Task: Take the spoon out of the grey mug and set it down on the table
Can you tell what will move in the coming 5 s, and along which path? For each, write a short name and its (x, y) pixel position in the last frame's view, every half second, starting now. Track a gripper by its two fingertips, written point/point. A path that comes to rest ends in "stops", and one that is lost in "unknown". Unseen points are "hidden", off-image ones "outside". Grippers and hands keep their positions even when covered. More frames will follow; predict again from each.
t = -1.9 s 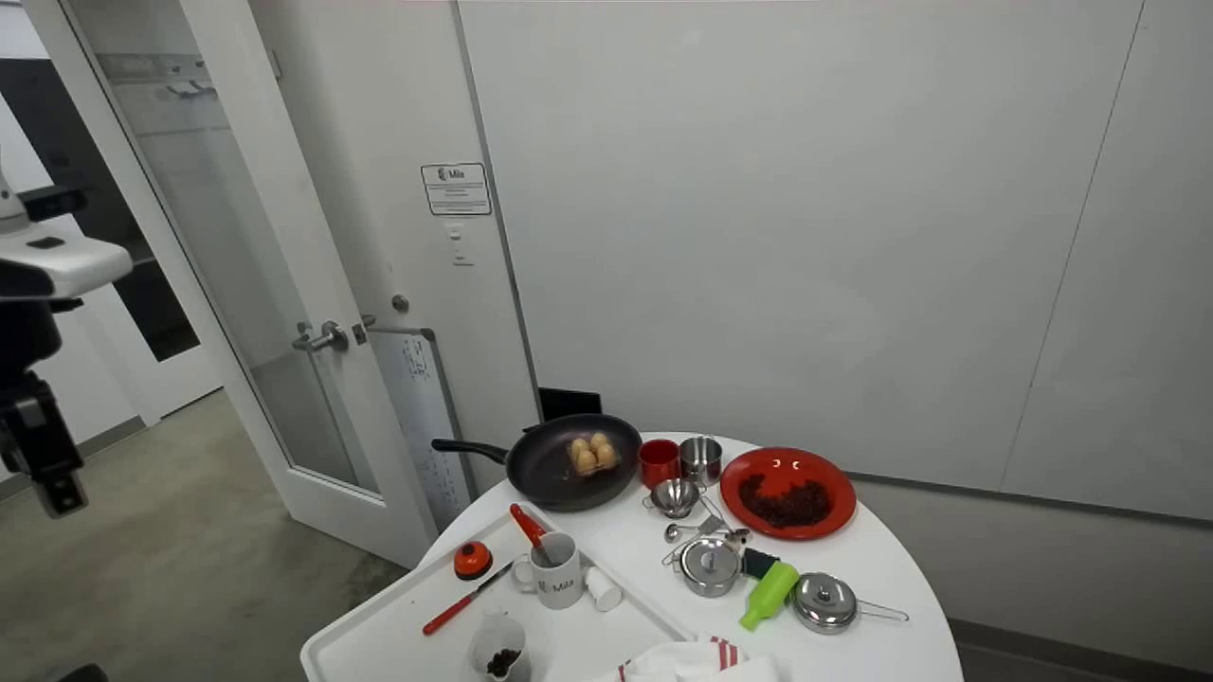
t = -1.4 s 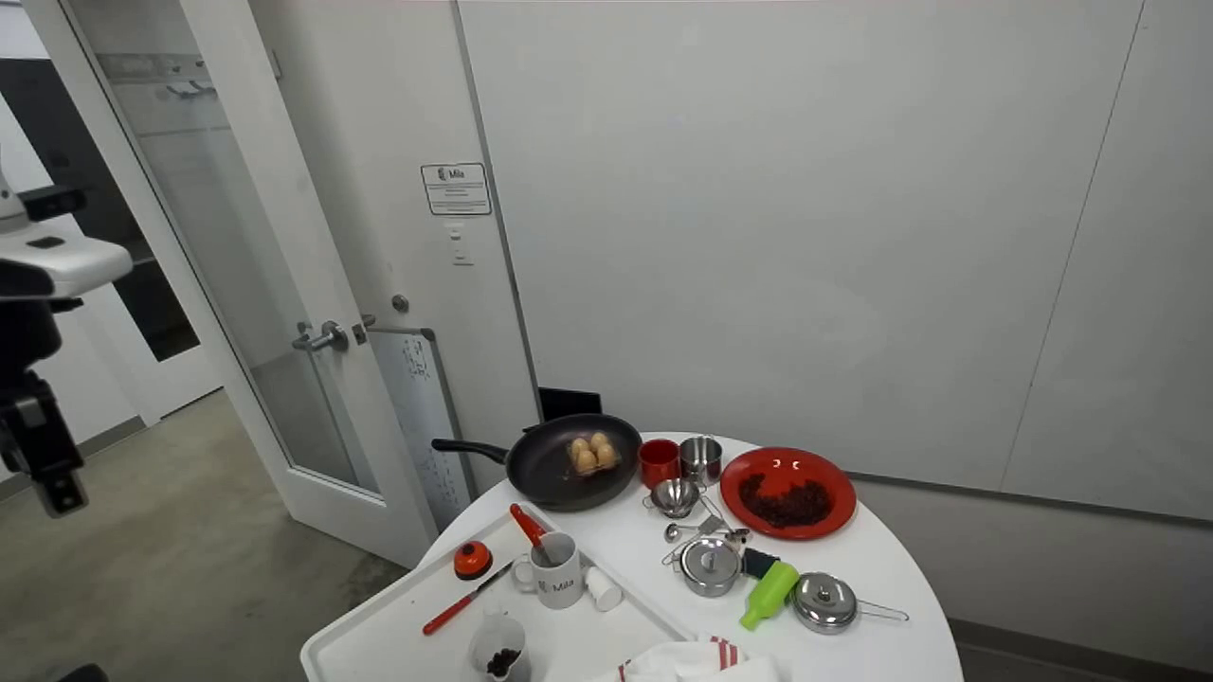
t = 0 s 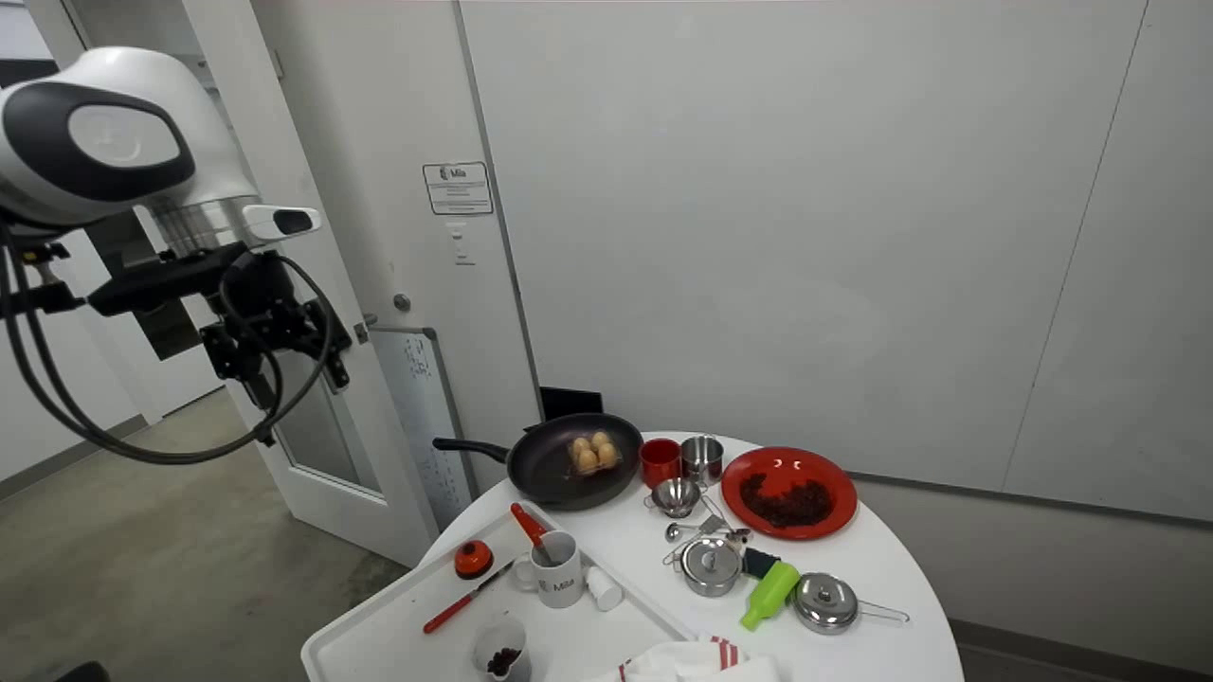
gripper: (348, 388)/(281, 404) (385, 429)/(321, 441) (413, 430)/(358, 440) (460, 422)/(415, 435) (482, 435)/(439, 449) (498, 459)/(457, 471) (520, 471)/(478, 482) (531, 480)/(493, 493) (526, 502)/(489, 512) (550, 494)/(515, 504) (555, 511)/(524, 519)

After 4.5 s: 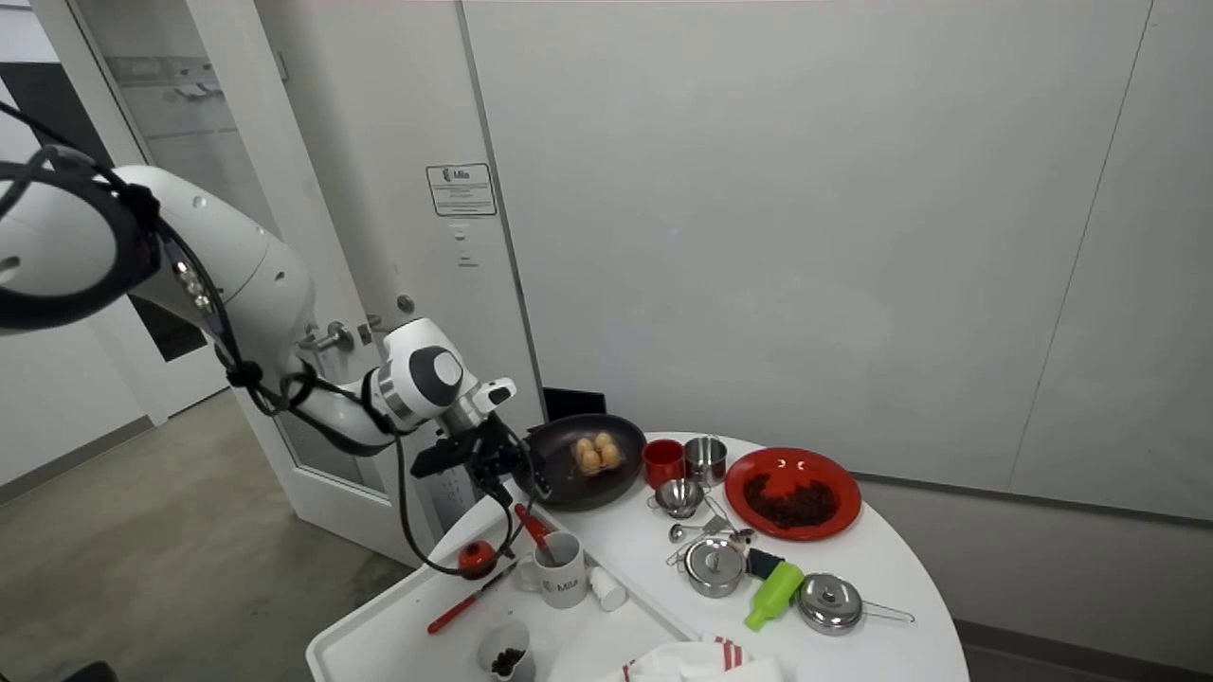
spoon with red handle: (536, 540) (536, 540) (541, 538) (543, 534) (543, 511) (537, 484) (515, 477) (488, 482) (473, 515) (502, 537) (506, 538)
gripper: (549, 494)/(514, 504) (555, 509)/(523, 518) (550, 515)/(539, 517) (542, 513)/(536, 514) (540, 492)/(534, 494) (540, 442)/(534, 444) (530, 432)/(524, 434) (483, 454)/(475, 457) (467, 485)/(458, 489) (494, 506)/(486, 512) (498, 504)/(491, 510)

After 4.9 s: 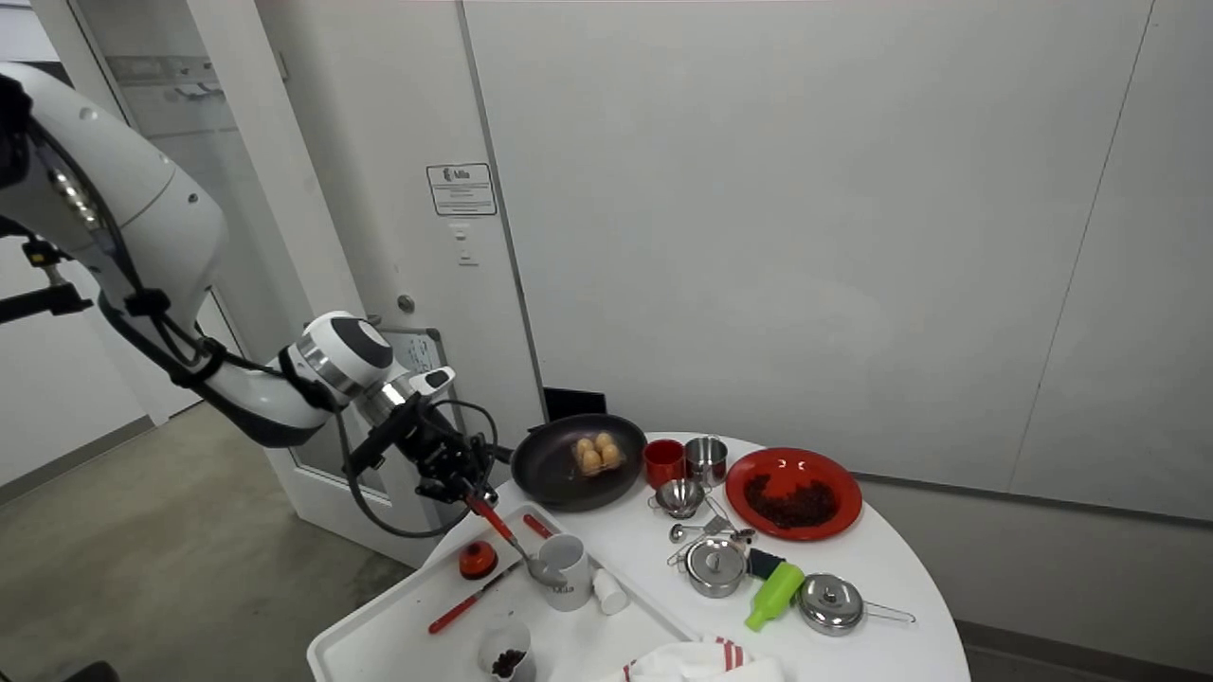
spoon with red handle: (510, 540) (496, 532) (478, 523) (438, 513) (414, 513) (416, 515) (434, 506) (458, 503) (465, 510) (465, 518) (478, 504)
gripper: (499, 504)/(492, 510) (489, 509)/(483, 514) (472, 492)/(464, 497) (431, 486)/(423, 492) (403, 487)/(395, 492) (413, 492)/(405, 497) (423, 481)/(416, 487) (450, 478)/(444, 485) (441, 504)/(435, 511) (451, 498)/(444, 505) (463, 486)/(457, 493)

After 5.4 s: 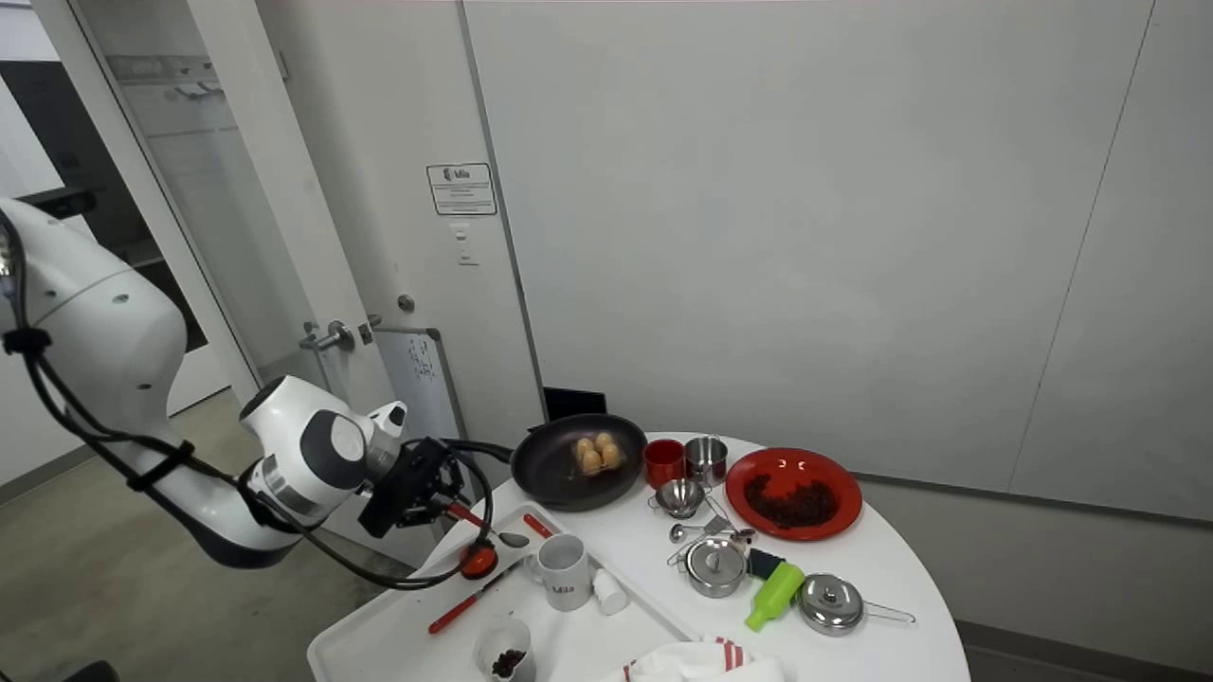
spoon with red handle: (483, 525) (489, 529) (485, 540) (487, 532) (489, 530) (489, 543) (486, 555) (482, 566) stops
gripper: (467, 508)/(461, 515) (473, 511)/(467, 519) (470, 521)/(464, 528) (471, 515)/(465, 523) (470, 516)/(464, 524) (469, 526)/(464, 534) (467, 543)/(461, 551) (468, 544)/(461, 554) (471, 534)/(446, 570) stops

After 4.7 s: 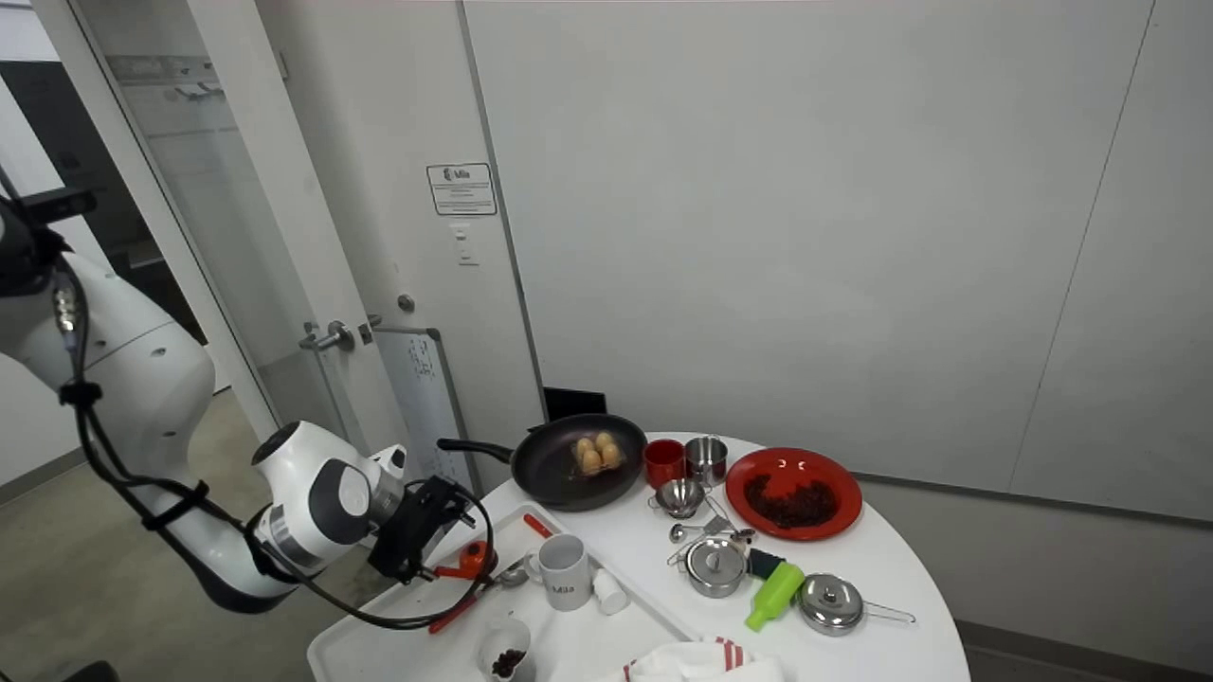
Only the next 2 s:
spoon with red handle: (478, 574) (481, 575) (510, 587) stops
gripper: (470, 527)/(437, 574) (480, 531)/(448, 578) (501, 545)/(471, 591) (504, 540)/(474, 584) (525, 475)/(493, 512)

